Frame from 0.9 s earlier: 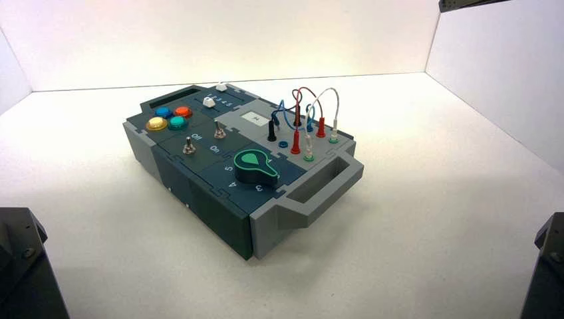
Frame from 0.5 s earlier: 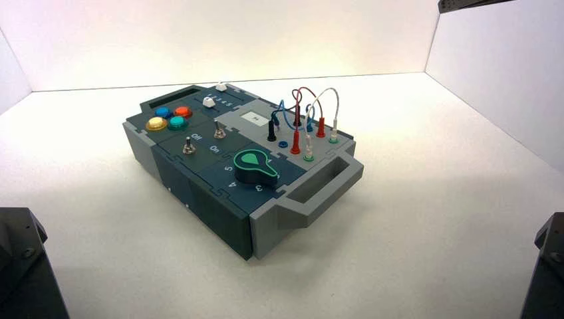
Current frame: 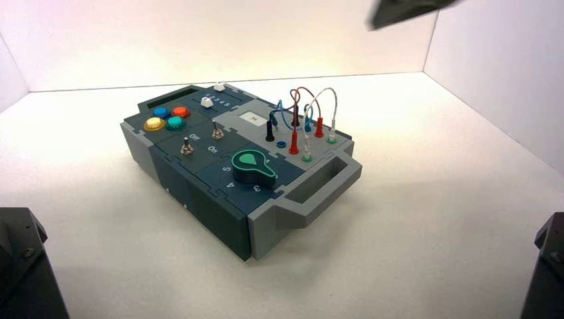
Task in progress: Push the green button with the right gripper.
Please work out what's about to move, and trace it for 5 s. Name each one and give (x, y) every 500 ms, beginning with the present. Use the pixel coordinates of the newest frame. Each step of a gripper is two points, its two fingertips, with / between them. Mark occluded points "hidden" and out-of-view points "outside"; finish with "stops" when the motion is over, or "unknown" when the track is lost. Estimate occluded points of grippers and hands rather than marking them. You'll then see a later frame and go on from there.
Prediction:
robot's right gripper: (377, 20)/(377, 20) (248, 43)/(248, 43) (185, 80)/(186, 80) (164, 98)/(164, 98) (164, 112)/(164, 111) (169, 123)/(169, 123) (171, 121)/(171, 121) (175, 109)/(175, 109) (177, 107)/(177, 106) (175, 114)/(175, 114) (176, 117)/(176, 117)

